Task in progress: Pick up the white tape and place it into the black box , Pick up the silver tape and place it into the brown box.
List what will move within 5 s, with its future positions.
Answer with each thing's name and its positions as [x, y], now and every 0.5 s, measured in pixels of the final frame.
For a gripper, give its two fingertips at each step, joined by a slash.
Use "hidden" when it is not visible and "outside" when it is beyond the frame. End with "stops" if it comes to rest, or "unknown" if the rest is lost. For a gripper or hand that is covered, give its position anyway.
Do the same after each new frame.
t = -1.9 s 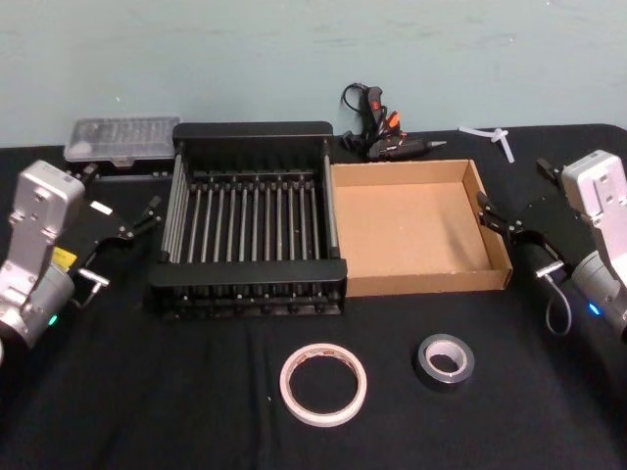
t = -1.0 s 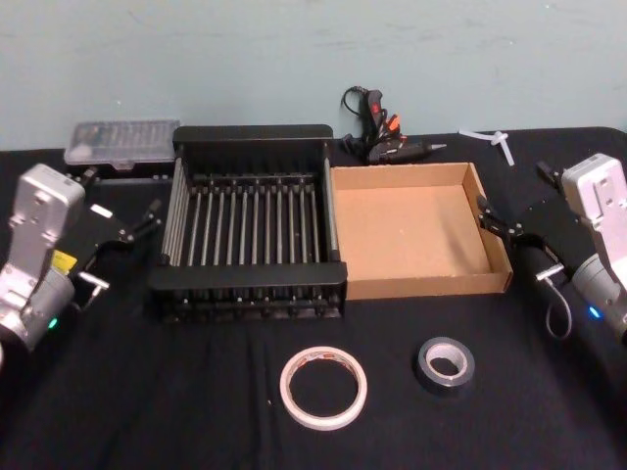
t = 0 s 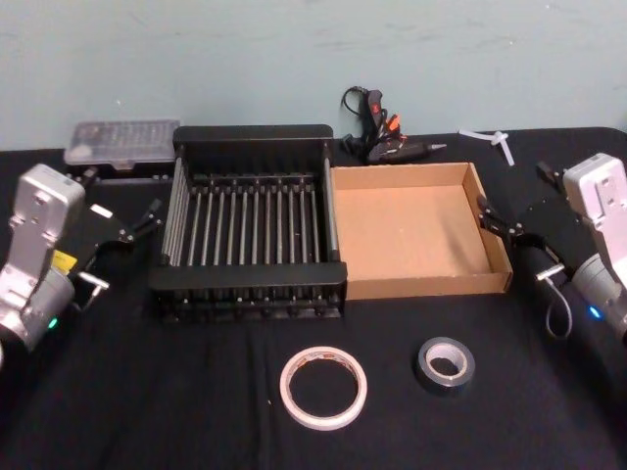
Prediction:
robot's right gripper: [482, 189]/[538, 160] [478, 200]/[534, 173] [465, 228]/[521, 201] [452, 270]/[505, 243] [446, 309]/[497, 283] [442, 335]/[489, 306] [441, 350]/[488, 320] [441, 346]/[488, 318] [437, 346]/[483, 318] [437, 347]/[483, 317] [445, 340]/[474, 322]

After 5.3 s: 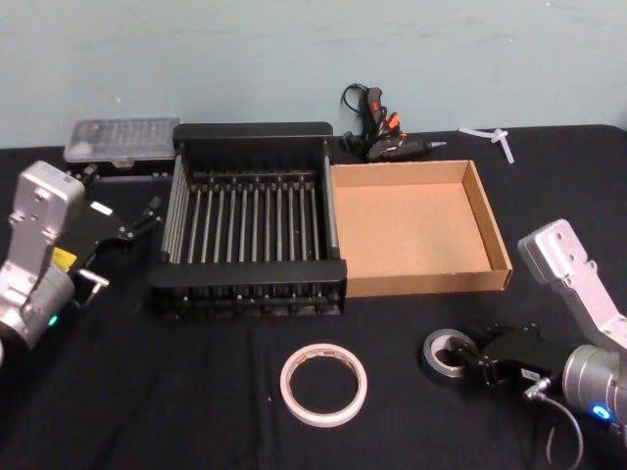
silver tape roll: [449, 357] [451, 358] [452, 309] [454, 260] [451, 214] [438, 186] [423, 187] [413, 203] [410, 217] stops
robot's right gripper: [453, 337]/[468, 327] [458, 333]/[467, 328] [461, 303]/[469, 298] [466, 241]/[475, 235] [461, 186]/[470, 180] [448, 156]/[457, 151] [428, 165]/[437, 159] [420, 180]/[429, 175] [418, 181]/[432, 172] [405, 187]/[442, 164] [401, 191]/[448, 161]

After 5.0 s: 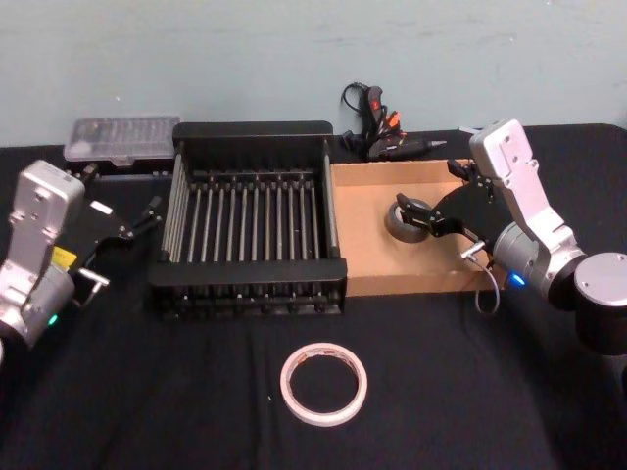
robot's right gripper: [401, 191]/[448, 161] [405, 192]/[454, 162] [414, 218]/[464, 185] [399, 266]/[446, 230] [379, 318]/[423, 281] [345, 344]/[386, 302] [329, 356]/[368, 311] [325, 368]/[363, 322] [322, 371]/[360, 326] stops

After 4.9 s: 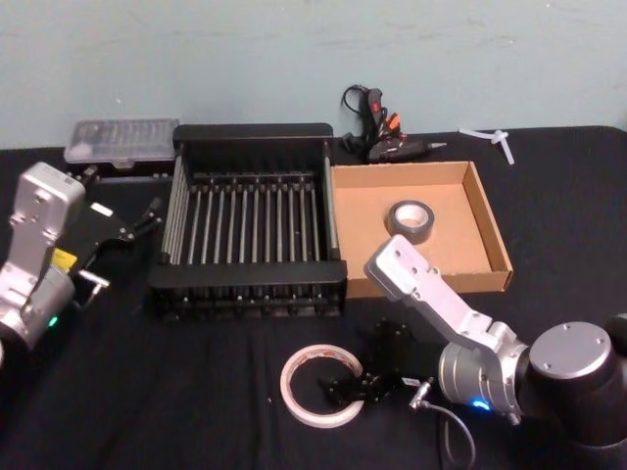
white tape roll: [323, 386] [323, 386] [323, 386] [329, 388] [329, 387] [325, 370] [323, 346] [322, 291] [321, 237] [300, 206] [274, 180]
robot's right gripper: [321, 372]/[358, 327] [323, 370]/[357, 328] [331, 360]/[349, 338] [341, 352]/[345, 346] [340, 350]/[345, 345] [337, 333]/[341, 328] [334, 308]/[338, 302] [337, 247]/[342, 241] [335, 196]/[339, 190] [321, 161]/[326, 156] [289, 142]/[294, 137]

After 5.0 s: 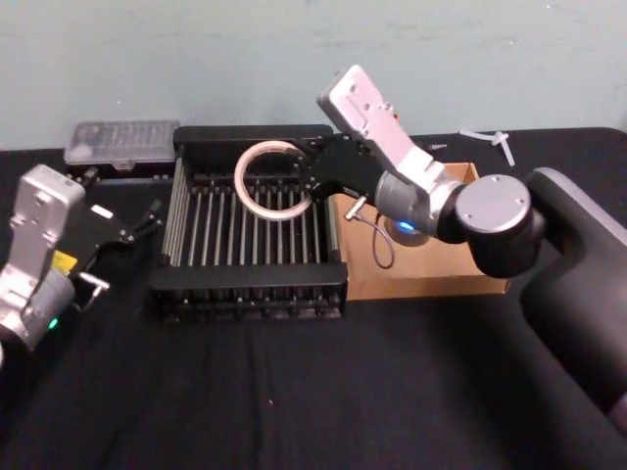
white tape roll: [274, 180] [259, 182] [253, 184] [259, 191] [265, 198] [268, 202] stops
robot's right gripper: [289, 142]/[294, 137] [272, 145]/[277, 140] [266, 149]/[271, 143] [262, 151]/[272, 140] [252, 161]/[280, 129] [252, 168]/[291, 126] [307, 159]/[352, 120] [377, 167]/[428, 137] [410, 185]/[462, 159] stops

